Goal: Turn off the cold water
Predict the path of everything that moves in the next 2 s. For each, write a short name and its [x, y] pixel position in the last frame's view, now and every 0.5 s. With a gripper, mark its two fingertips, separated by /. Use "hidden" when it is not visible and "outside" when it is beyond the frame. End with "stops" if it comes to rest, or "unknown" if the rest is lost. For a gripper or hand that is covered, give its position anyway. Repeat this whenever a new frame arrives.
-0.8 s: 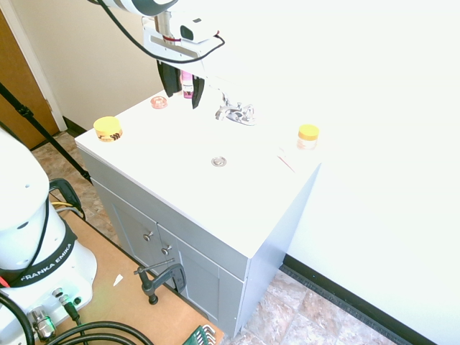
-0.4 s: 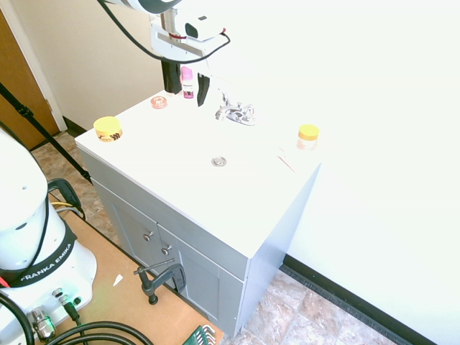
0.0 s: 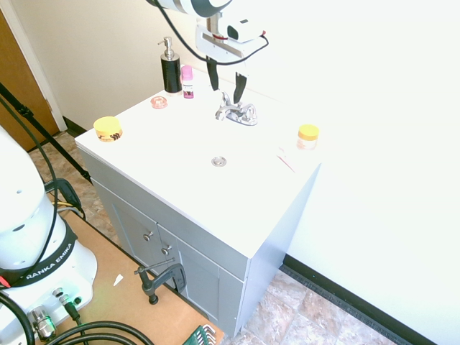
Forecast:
robot gripper with black fingers: [216, 91]/[236, 103] [232, 103]/[251, 116] [241, 104]/[260, 117] [249, 104]/[267, 118] [257, 104]/[275, 118]

